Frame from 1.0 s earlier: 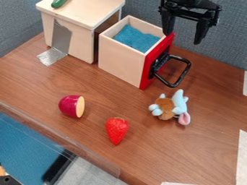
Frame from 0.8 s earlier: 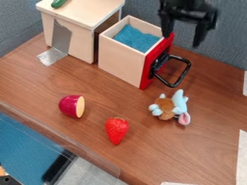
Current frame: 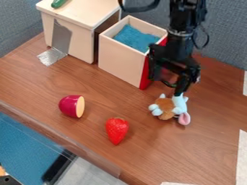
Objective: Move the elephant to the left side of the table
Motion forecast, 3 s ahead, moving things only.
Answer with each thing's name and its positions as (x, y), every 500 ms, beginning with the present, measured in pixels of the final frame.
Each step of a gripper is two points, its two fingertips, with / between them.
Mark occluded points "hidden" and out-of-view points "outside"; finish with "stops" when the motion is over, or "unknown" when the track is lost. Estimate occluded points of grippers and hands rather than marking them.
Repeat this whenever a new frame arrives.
blue and brown plush elephant: (171, 108) (171, 108) (176, 105) (143, 87) (110, 69) (81, 65) (55, 71)
black robot gripper: (153, 80)/(177, 95) (150, 103)/(171, 121) (154, 109)/(171, 123) (123, 91)/(139, 104) (92, 74)/(107, 85) (64, 70)/(78, 81) (39, 75)/(52, 85)

